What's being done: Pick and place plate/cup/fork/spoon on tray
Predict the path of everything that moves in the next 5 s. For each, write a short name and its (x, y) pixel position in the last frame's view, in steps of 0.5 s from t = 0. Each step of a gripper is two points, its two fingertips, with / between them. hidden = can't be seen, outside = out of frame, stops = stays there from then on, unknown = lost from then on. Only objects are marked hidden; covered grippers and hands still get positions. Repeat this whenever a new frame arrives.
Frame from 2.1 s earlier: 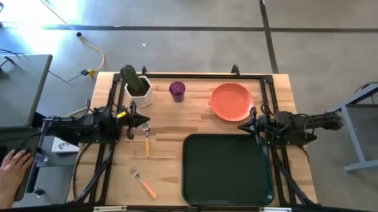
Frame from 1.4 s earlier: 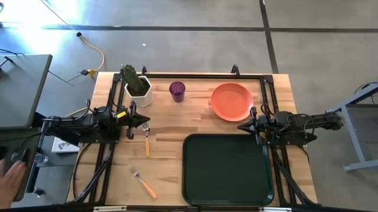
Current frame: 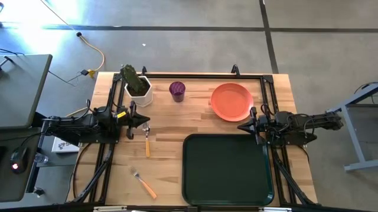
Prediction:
robot's left gripper: (150, 119)/(150, 119) (150, 119)/(150, 119) (150, 119)/(150, 119) (149, 117)/(149, 117) (143, 111)/(143, 111) (149, 113)/(149, 113) (157, 111)/(157, 111) (164, 109)/(164, 111) (167, 111)/(168, 114) stops
robot's right gripper: (238, 128)/(238, 128) (238, 128)/(238, 128) (238, 128)/(238, 128) (238, 127)/(238, 127) (241, 122)/(241, 122) (240, 121)/(240, 121) (238, 120)/(238, 120) (242, 103)/(245, 100) (247, 94)/(253, 92) (242, 91)/(248, 89) (244, 90)/(249, 89)

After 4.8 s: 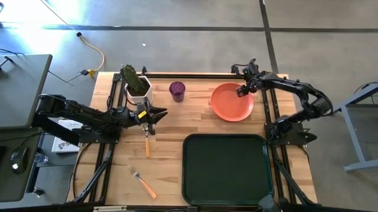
coral round plate: (232, 102) (232, 102) (229, 101) (242, 124) (246, 136) (243, 157) (246, 173) (247, 177) stops
robot's right gripper: (243, 90)/(249, 88) (245, 91)/(247, 90) (245, 92)/(245, 92) (257, 109)/(257, 109) (260, 119)/(260, 119) (255, 138)/(255, 138) (257, 155)/(257, 155) (249, 155)/(252, 150) (217, 131)/(219, 125) (186, 93)/(187, 86) (174, 91)/(175, 85)

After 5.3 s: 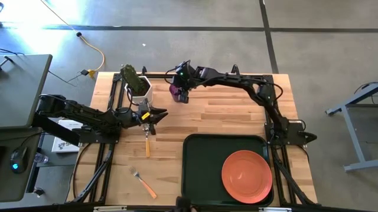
purple cup: (177, 91) (179, 93) (180, 93) (183, 94) (189, 104) (194, 125) (200, 133) (206, 141) stops
robot's right gripper: (175, 92)/(176, 87) (178, 92)/(179, 86) (178, 83)/(180, 78) (184, 87)/(186, 83) (187, 94)/(187, 94) (192, 125)/(192, 125) (201, 136)/(201, 136) (206, 135)/(206, 135) (205, 137)/(205, 133) (205, 127)/(206, 121) (213, 113)/(217, 108)

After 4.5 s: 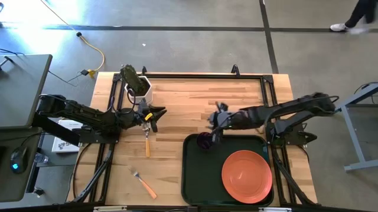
spoon with orange handle: (147, 140) (147, 140) (147, 140) (147, 140) (147, 139) (148, 138) (159, 136) (171, 134) (184, 148) (195, 164) (195, 169)
robot's left gripper: (166, 108)/(167, 111) (169, 110)/(170, 112) (166, 119)/(167, 120) (146, 122)/(151, 125) (143, 125)/(148, 128) (148, 127)/(150, 129) (153, 125)/(153, 125) (170, 118)/(170, 118) (181, 131)/(181, 131) (193, 148)/(193, 148) (193, 160)/(193, 160)
robot's right gripper: (205, 127)/(206, 121) (213, 113)/(217, 108) (219, 106)/(223, 102) (220, 109)/(224, 105) (219, 111)/(223, 106) (218, 113)/(222, 108) (216, 118)/(219, 113) (205, 137)/(205, 130) (204, 133)/(205, 127) (215, 137)/(215, 131) (226, 144)/(226, 138)

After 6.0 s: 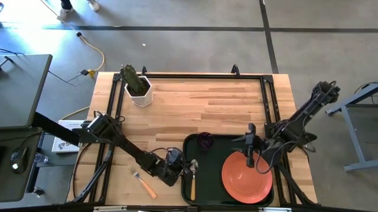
robot's left gripper: (190, 162)/(192, 164) (173, 145)/(174, 147) (164, 127)/(165, 128) (154, 123)/(154, 123) (154, 120)/(154, 120) (155, 121)/(155, 121) stops
robot's right gripper: (232, 149)/(232, 142) (207, 155)/(207, 149) (176, 160)/(176, 153) (156, 175)/(156, 169) (149, 185)/(149, 178) (155, 208)/(152, 201) (159, 206)/(155, 201) (156, 207)/(153, 203) (153, 209)/(153, 208) (151, 203)/(151, 203) (141, 193)/(141, 193)

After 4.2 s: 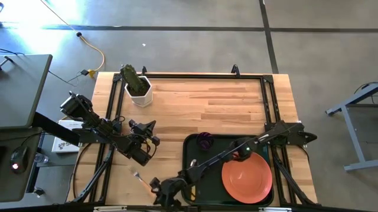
fork with orange handle: (143, 183) (139, 178) (138, 177) (138, 177) (138, 176) (141, 168) (154, 159) (155, 156) (152, 153) stops
robot's left gripper: (156, 121)/(156, 121) (156, 123)/(156, 123) (156, 123)/(156, 123) (156, 122)/(156, 122) (156, 122)/(156, 122) (156, 123)/(156, 123) (156, 124)/(156, 124) (152, 123)/(152, 123) (146, 124)/(146, 124) stops
robot's right gripper: (153, 207)/(153, 207) (149, 198)/(149, 198) (144, 195)/(144, 195) (145, 196)/(145, 196) (146, 192)/(146, 192) (149, 183)/(149, 183) (167, 177)/(167, 177) (171, 160)/(171, 156) (161, 160)/(160, 153) (161, 156)/(162, 152) (162, 154)/(162, 153)

